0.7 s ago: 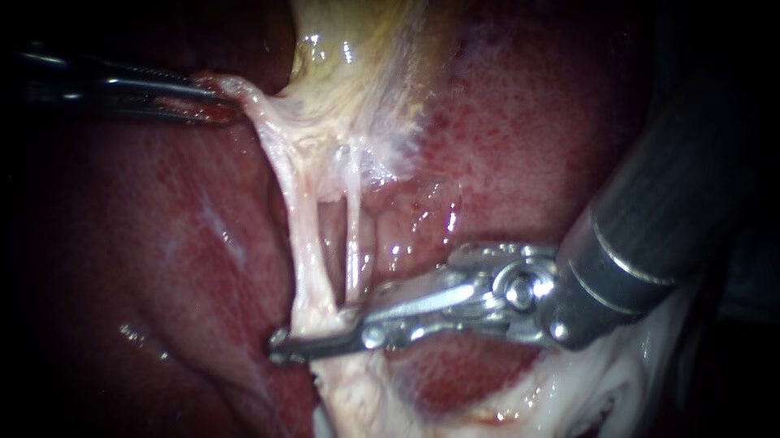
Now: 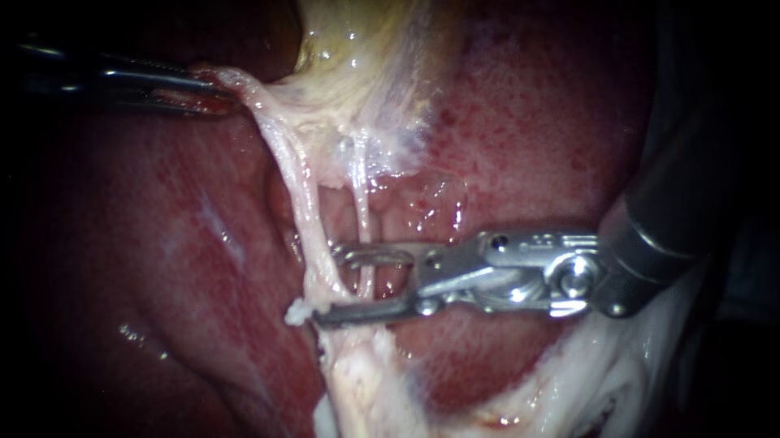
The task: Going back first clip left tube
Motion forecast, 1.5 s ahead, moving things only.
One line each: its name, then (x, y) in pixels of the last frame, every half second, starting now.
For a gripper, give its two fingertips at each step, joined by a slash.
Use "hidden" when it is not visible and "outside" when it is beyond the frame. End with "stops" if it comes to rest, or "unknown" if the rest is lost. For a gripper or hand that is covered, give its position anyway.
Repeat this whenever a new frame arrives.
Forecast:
white surgical clip: (323, 309) (321, 308) (331, 314) (346, 321)
gallbladder with two pale tubes: (351, 112) (349, 112) (359, 112) (372, 112)
left gripper: (236, 85)/(235, 107) (236, 84)/(234, 106) (256, 102)/(254, 124) (283, 125)/(280, 147)
right gripper: (333, 253)/(303, 320) (452, 213)/(447, 292) (478, 207)/(477, 290) (483, 211)/(481, 293)

